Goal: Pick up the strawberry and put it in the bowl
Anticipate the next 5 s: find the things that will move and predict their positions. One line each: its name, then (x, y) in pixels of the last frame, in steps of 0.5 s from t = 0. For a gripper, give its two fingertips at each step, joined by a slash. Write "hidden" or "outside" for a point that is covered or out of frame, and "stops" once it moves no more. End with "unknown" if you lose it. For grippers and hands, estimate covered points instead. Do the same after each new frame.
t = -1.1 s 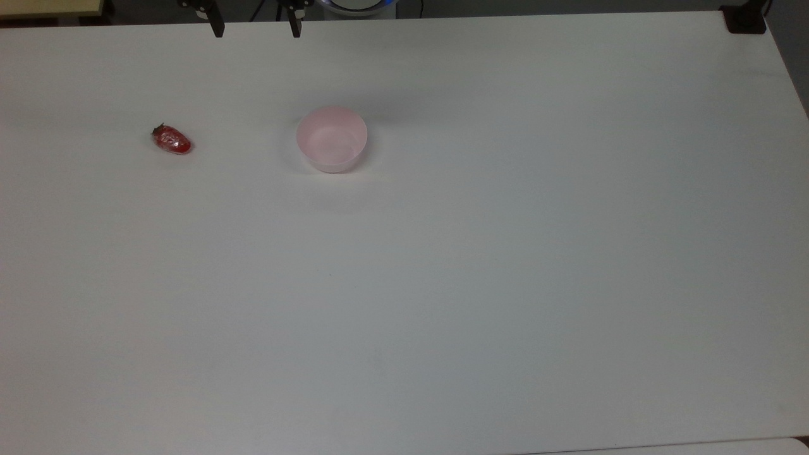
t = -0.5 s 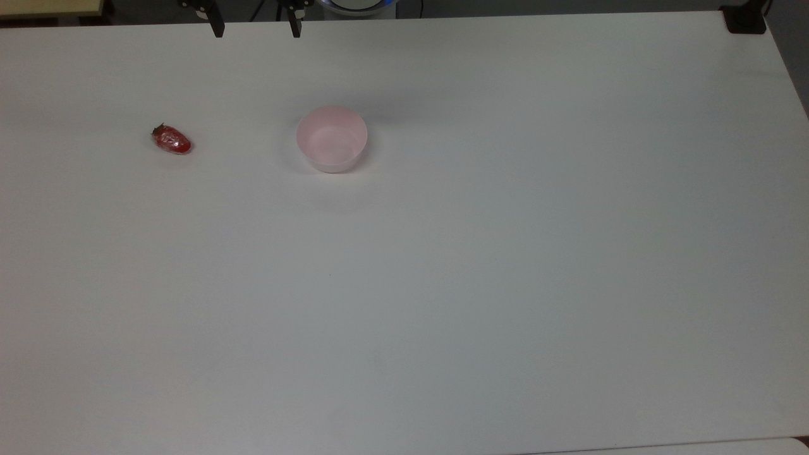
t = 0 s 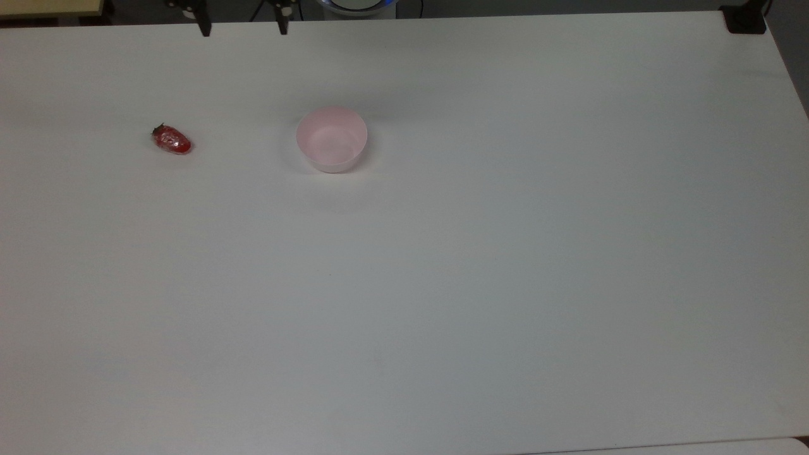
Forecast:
red strawberry: (172, 139) (172, 139) (172, 139) (172, 139) (172, 139) (184, 137) (252, 129) hidden hidden (326, 139) (326, 139)
gripper: (212, 27)/(282, 27) (155, 43)/(217, 21) (126, 101)/(179, 77) (133, 146)/(181, 120) (149, 150)/(183, 133) (165, 151)/(185, 141) (235, 124)/(257, 113) (314, 140)/(337, 131) (299, 143)/(349, 126) (264, 48)/(330, 55) (235, 23)/(303, 34)

